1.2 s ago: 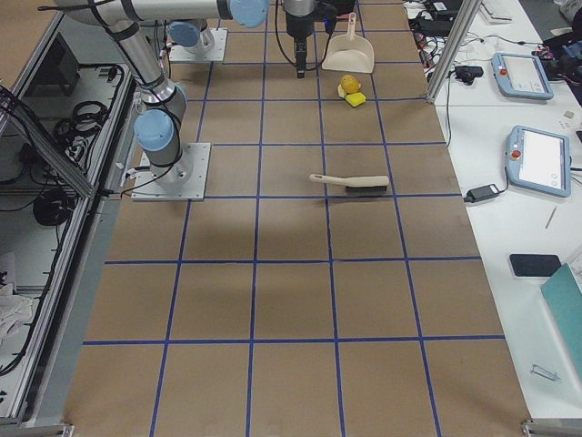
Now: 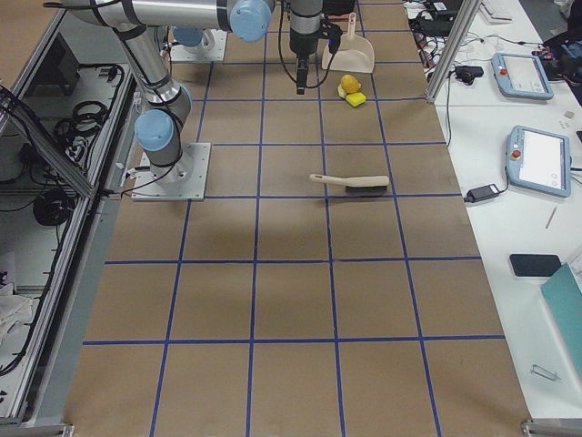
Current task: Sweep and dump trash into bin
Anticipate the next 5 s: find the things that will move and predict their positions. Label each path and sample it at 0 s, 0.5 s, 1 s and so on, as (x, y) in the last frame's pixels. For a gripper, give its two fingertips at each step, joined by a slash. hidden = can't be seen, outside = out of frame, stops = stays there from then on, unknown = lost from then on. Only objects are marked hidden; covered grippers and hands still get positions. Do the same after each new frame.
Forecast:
cream hand brush: (356, 183) (356, 183) (356, 183) (356, 183) (356, 183) (356, 183) (356, 183) (356, 183) (356, 183) (357, 178) (360, 170)
robot's left gripper: outside outside (355, 4)/(336, 3) (359, 18)/(340, 17) (360, 26)/(343, 25) (356, 29)/(346, 28) (355, 28)/(348, 28) stops
robot's right gripper: (302, 74)/(300, 93) (316, 108)/(318, 127) (320, 138)/(323, 157) (320, 158)/(323, 177) (319, 165)/(322, 184) (319, 169)/(322, 188) (319, 174)/(320, 192) (322, 173)/(323, 191) (323, 175)/(324, 189) (324, 179)/(324, 185) (327, 175)/(328, 181)

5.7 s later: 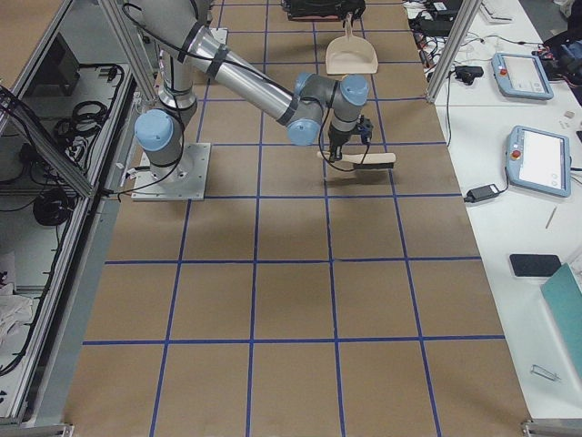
cream hand brush: (363, 160) (363, 136) (358, 122) (352, 109) (351, 100) (349, 92) (348, 83) (347, 73) (346, 63) stops
yellow sponge: hidden hidden hidden (356, 98) (356, 93) (357, 87) (357, 84) hidden hidden hidden hidden
round orange lump: hidden hidden hidden (350, 84) (349, 80) (349, 77) (348, 71) (346, 62) (345, 53) stops
pale bread piece: hidden hidden hidden (342, 91) (341, 86) (340, 81) (339, 78) hidden hidden hidden (340, 58)
robot's right gripper: (331, 157)/(331, 163) (333, 132)/(333, 137) (328, 113)/(329, 118) (324, 104)/(324, 109) (319, 97)/(318, 102) (319, 87)/(318, 91) (321, 74)/(320, 79) (318, 63)/(317, 67) (321, 53)/(319, 57) (320, 44)/(318, 48) (318, 51)/(316, 55)

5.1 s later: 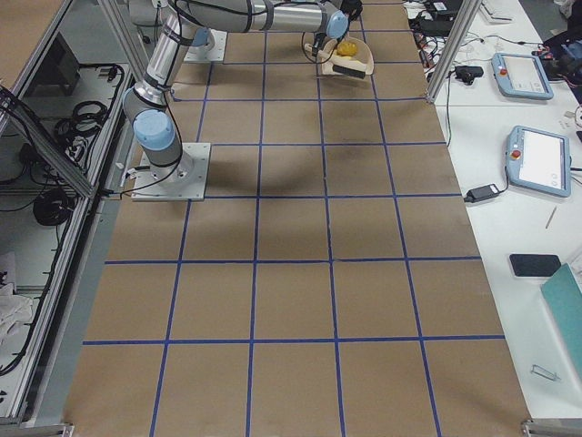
cream hand brush: (342, 64) (342, 71) (348, 87) (357, 108) (359, 140) (360, 164) (357, 173) (355, 178) (354, 180) stops
beige dustpan: (347, 54) (348, 54) (347, 47) (346, 35) hidden hidden hidden hidden hidden hidden hidden
robot's left gripper: (348, 30)/(341, 30) (348, 30)/(342, 30) (348, 25)/(342, 25) (345, 8)/(338, 8) outside outside outside outside outside outside outside
robot's right gripper: (317, 53)/(315, 57) (313, 57)/(310, 61) (321, 73)/(320, 77) (325, 101)/(324, 106) (328, 136)/(328, 141) (326, 160)/(326, 166) (324, 169)/(325, 174) (323, 175)/(323, 181) stops

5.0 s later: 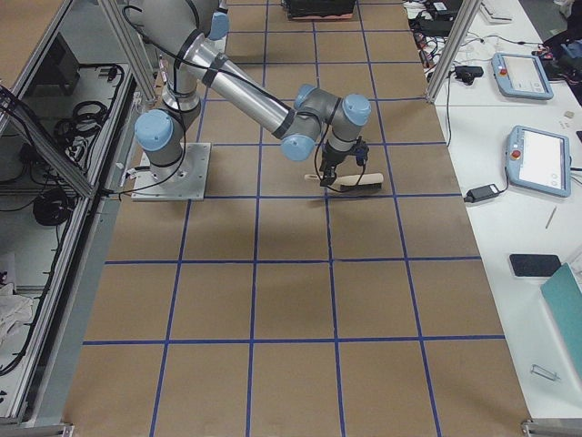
beige dustpan: hidden hidden hidden hidden hidden hidden (349, 26) (349, 35) (349, 45) (349, 51) (348, 52)
robot's left gripper: outside outside outside outside outside outside (356, 1)/(349, 1) (354, 18)/(348, 18) (354, 23)/(347, 23) (353, 27)/(347, 27) (351, 29)/(344, 29)
robot's right gripper: (322, 173)/(322, 185) (325, 161)/(326, 182) (327, 129)/(328, 149) (317, 86)/(320, 103) (312, 72)/(316, 90) (311, 73)/(315, 90) (308, 74)/(313, 91) (306, 74)/(310, 92) stops

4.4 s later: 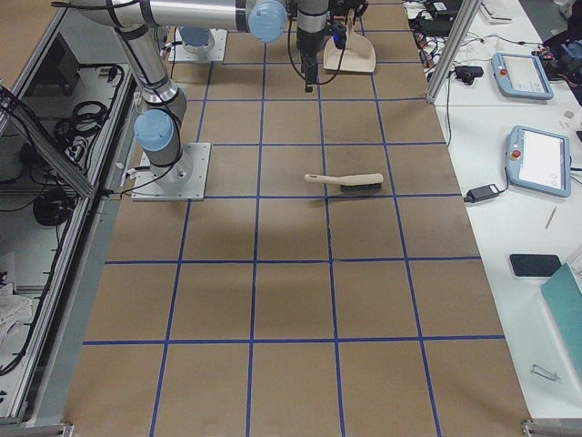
robot's left gripper: (353, 27)/(347, 27) (352, 29)/(345, 29) (356, 15)/(346, 15) outside outside outside outside stops
robot's right gripper: (305, 74)/(309, 92) (305, 74)/(308, 92) (302, 75)/(306, 93) (301, 76)/(305, 93) (301, 76)/(305, 93) (301, 75)/(305, 93) (300, 77)/(303, 94) (299, 76)/(303, 94) (299, 70)/(303, 88) (297, 65)/(300, 82) (295, 66)/(299, 83)

